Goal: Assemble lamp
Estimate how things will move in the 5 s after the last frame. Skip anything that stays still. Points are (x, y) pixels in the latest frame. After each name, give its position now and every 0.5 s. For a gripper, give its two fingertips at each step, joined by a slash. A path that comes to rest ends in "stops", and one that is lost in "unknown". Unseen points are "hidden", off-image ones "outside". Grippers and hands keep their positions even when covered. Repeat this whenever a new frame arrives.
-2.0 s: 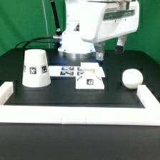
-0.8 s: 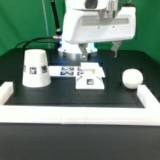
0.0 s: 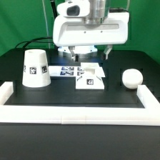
white lamp base: (90, 77) (90, 77) (90, 77) (90, 77) (90, 77) (90, 77) (90, 77) (92, 78) (102, 88) (111, 92) (119, 96)
gripper: (78, 60)/(102, 59) (77, 62)/(101, 60) (73, 61)/(97, 60) (78, 64)/(101, 62) (79, 67)/(102, 66) (80, 70)/(103, 69) (81, 70)/(98, 69) (82, 70)/(99, 69) (90, 79)/(110, 77) (101, 86)/(122, 84) (102, 86)/(123, 84)

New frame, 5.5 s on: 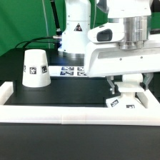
gripper: (117, 92)/(140, 90) (120, 94)/(144, 92) (116, 91)/(145, 88) (117, 71)/(145, 69) (119, 70)/(146, 69) (123, 73)/(149, 72) (121, 72)/(147, 72) (121, 71)/(145, 71) (121, 71)/(145, 72) (120, 77)/(144, 78) (118, 79)/(141, 81)

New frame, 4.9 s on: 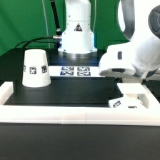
white lamp bulb: (132, 78) (131, 78) (129, 77) (129, 63) (128, 60) (128, 62) (129, 60) (128, 60) (125, 57) (126, 53) (128, 49)
gripper: (119, 79)/(142, 80) (118, 81)/(140, 83) (119, 82)/(138, 83) (116, 69)/(136, 69) (118, 62)/(139, 61) (118, 66)/(140, 64) (120, 62)/(143, 59) (117, 59)/(140, 57) (114, 56)/(137, 54) (115, 48)/(139, 46) (118, 44)/(142, 42)

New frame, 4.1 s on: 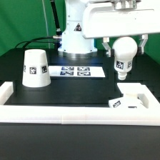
white lamp bulb: (124, 56) (126, 53) (128, 49) (130, 49) (130, 53) (132, 58) (133, 63) (132, 67) stops
gripper: (114, 56)/(137, 54) (116, 45)/(141, 43) (118, 44)/(142, 42) (120, 47)/(145, 45) (118, 49)/(144, 48) (121, 55)/(146, 53) (122, 61)/(147, 59) (121, 64)/(146, 62) (119, 63)/(147, 62) (118, 62)/(147, 60) (117, 57)/(147, 56)

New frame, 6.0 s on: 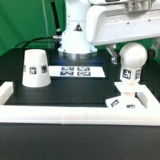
white lamp bulb: (132, 66) (130, 67) (131, 67) (133, 66) (134, 67) (136, 68) (133, 68) stops
gripper: (120, 62)/(150, 57) (121, 62)/(145, 58) (121, 62)/(146, 58) (120, 60)/(146, 60) (122, 58)/(143, 62) (126, 58)/(142, 63) (125, 57)/(146, 63) (121, 59)/(150, 61) (118, 60)/(150, 59) (120, 62)/(150, 57) (123, 62)/(144, 57)

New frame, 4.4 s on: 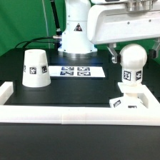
gripper: (119, 61)/(150, 58) (122, 62)/(145, 57) (123, 62)/(139, 57) (123, 62)/(140, 57) (119, 61)/(144, 59) (118, 59)/(145, 61) (123, 58)/(145, 62) (125, 58)/(142, 63) (122, 58)/(147, 63) (118, 60)/(150, 61) (120, 61)/(151, 59)

